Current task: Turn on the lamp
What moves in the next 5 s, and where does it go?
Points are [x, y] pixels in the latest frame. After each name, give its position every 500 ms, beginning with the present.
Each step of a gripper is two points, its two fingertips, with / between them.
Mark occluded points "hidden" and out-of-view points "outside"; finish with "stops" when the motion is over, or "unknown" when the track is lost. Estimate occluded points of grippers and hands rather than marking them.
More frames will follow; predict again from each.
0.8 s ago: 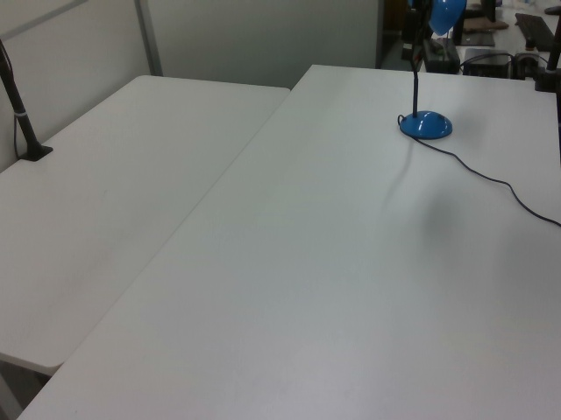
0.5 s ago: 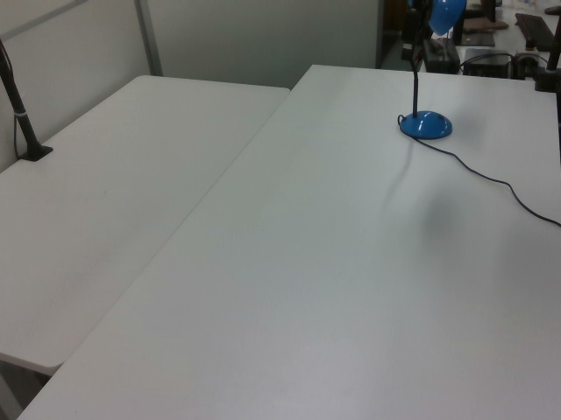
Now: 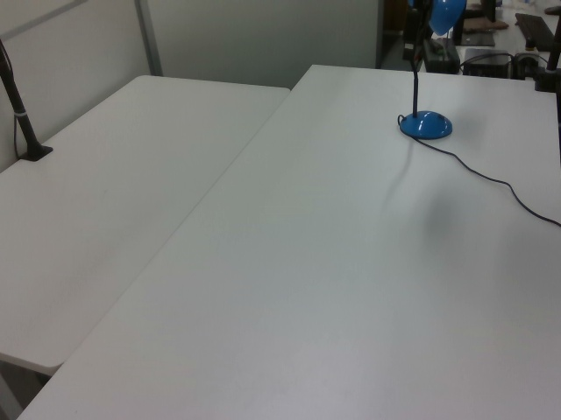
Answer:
gripper: [418, 46]/[409, 61] [459, 41]/[472, 53] [491, 60]/[498, 67] [479, 95]/[479, 95] [458, 109]/[458, 109] [445, 108]/[445, 109] [436, 113]/[436, 114] [435, 111]/[435, 112] [472, 109]/[472, 109] [489, 59]/[489, 59] [423, 58]/[423, 59]

